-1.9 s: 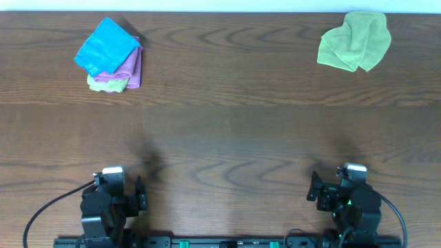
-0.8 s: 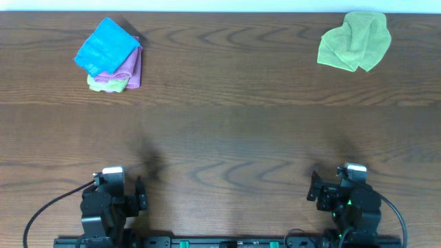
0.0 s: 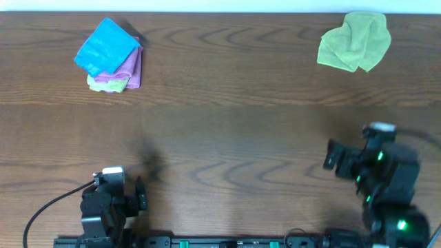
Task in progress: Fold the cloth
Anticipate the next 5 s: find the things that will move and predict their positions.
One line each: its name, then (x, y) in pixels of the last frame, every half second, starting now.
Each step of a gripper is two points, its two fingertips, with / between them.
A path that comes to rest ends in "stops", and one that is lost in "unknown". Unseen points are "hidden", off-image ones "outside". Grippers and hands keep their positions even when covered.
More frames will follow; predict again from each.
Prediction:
light green cloth: (356, 42) (356, 42) (356, 42) (356, 42) (356, 42) (354, 42) (325, 66) (283, 99) (265, 113) stops
robot's right gripper: (330, 142)/(368, 150) (352, 63)/(392, 74) (351, 60)/(387, 70) (351, 58)/(378, 70) (351, 57)/(370, 70) (354, 62)/(354, 62) (319, 77)/(319, 77) (240, 125)/(242, 125) (210, 125)/(230, 119) (224, 113)/(241, 109) (225, 111)/(242, 107)

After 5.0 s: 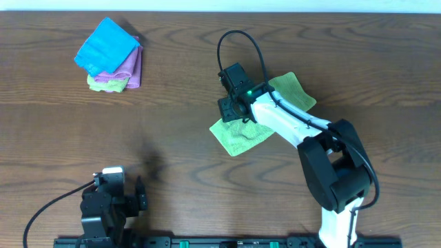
light green cloth: (265, 113) (265, 113) (265, 113) (265, 114) (269, 123) (276, 136) (283, 150) stops
robot's left gripper: (104, 181)/(139, 179) (104, 181)/(139, 179) (104, 181)/(139, 179) (104, 181)/(139, 179) (104, 181)/(139, 179) (104, 181)/(139, 179) (104, 181)/(139, 179) (102, 182)/(137, 179) (115, 168)/(149, 170) (147, 138)/(173, 139) (178, 133)/(195, 119)
robot's right gripper: (225, 111)/(242, 107) (222, 112)/(239, 108) (223, 113)/(233, 110) (236, 107)/(236, 107) (265, 124)/(265, 124) (291, 158)/(291, 158) (299, 193)/(308, 197) (284, 173)/(306, 183) (289, 152)/(312, 159) (293, 151)/(317, 157) (291, 150)/(315, 156)

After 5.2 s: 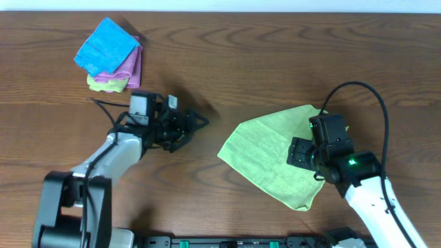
light green cloth: (285, 153) (285, 153) (285, 153) (281, 150) (254, 140) (238, 140) (238, 140) (238, 140) (238, 140) (234, 104) (228, 61)
robot's left gripper: (191, 137)/(208, 122) (209, 147)/(227, 133) (220, 156)/(240, 143) (236, 152)/(236, 151) (198, 121)/(199, 121) (185, 139)/(185, 139) (185, 140)/(185, 140) (186, 140)/(186, 140) (186, 140)/(187, 140) (194, 109)/(194, 109) (186, 34)/(186, 34)
robot's right gripper: (290, 149)/(314, 155) (290, 149)/(313, 155) (288, 150)/(311, 156) (287, 150)/(311, 156) (284, 141)/(308, 148) (264, 168)/(289, 174) (242, 181)/(264, 188) (243, 180)/(262, 189) (250, 185)/(250, 185) (251, 141)/(251, 141) (278, 48)/(278, 48)

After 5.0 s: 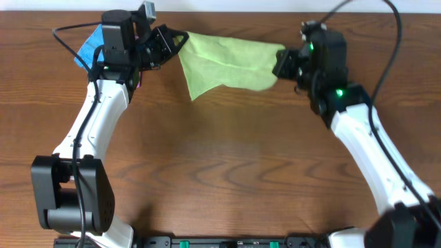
light green cloth: (228, 62) (232, 65) (238, 99) (241, 121) (241, 123) (239, 110) stops
robot's left gripper: (186, 35)/(187, 35) (188, 51)/(188, 51) (198, 106)/(199, 105) (201, 149)/(202, 148) (202, 148)/(202, 148) (196, 106)/(197, 106) (198, 97)/(199, 97) (194, 100)/(203, 97) (177, 100)/(197, 91) (184, 96)/(202, 87) (191, 101)/(206, 91)
robot's right gripper: (278, 52)/(278, 52) (280, 58)/(280, 58) (287, 106)/(287, 106) (289, 147)/(289, 147) (286, 144)/(286, 144) (286, 110)/(286, 110) (284, 101)/(284, 101) (281, 101)/(290, 102) (282, 96)/(300, 99) stops

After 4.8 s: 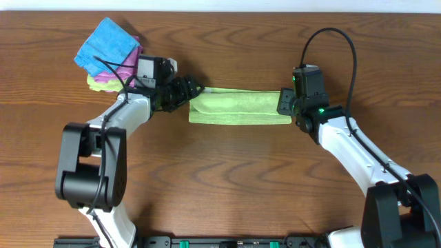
robot's left gripper: (187, 97)/(204, 87) (194, 97)/(209, 87) (204, 94)/(213, 85) (201, 93)/(209, 83) (204, 99)/(216, 90) (199, 95)/(205, 86) (188, 85)/(194, 75) (210, 98)/(211, 97) (204, 100)/(204, 100) (201, 106)/(202, 106) (201, 108)/(202, 108)
robot's right gripper: (283, 96)/(300, 98) (283, 96)/(300, 98) (283, 98)/(300, 101) (283, 99)/(300, 102) (283, 99)/(300, 102) (284, 100)/(300, 102) (284, 100)/(300, 103) (279, 98)/(302, 110) (277, 99)/(298, 111) (275, 103)/(293, 113) (274, 102)/(282, 107)

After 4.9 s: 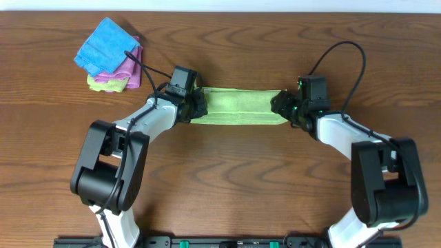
light green cloth: (239, 107) (238, 102) (236, 100) (226, 102) (218, 103) (213, 104) (209, 105) stops
robot's left gripper: (201, 107)/(202, 107) (201, 108)/(202, 108) (202, 109)/(202, 109) (205, 104)/(206, 104) (199, 100)/(200, 100) (178, 86)/(178, 86) (175, 88)/(175, 88) (175, 88)/(175, 88) (150, 93)/(173, 82) (161, 100)/(185, 88) (169, 105)/(191, 92)
robot's right gripper: (273, 101)/(286, 109) (273, 95)/(273, 95) (267, 88)/(267, 88) (240, 94)/(240, 94) (221, 92)/(221, 92) (212, 100)/(212, 100) (206, 101)/(206, 101) (190, 96)/(201, 94) (192, 99)/(220, 94) (236, 113)/(268, 105) (265, 151)/(299, 143)

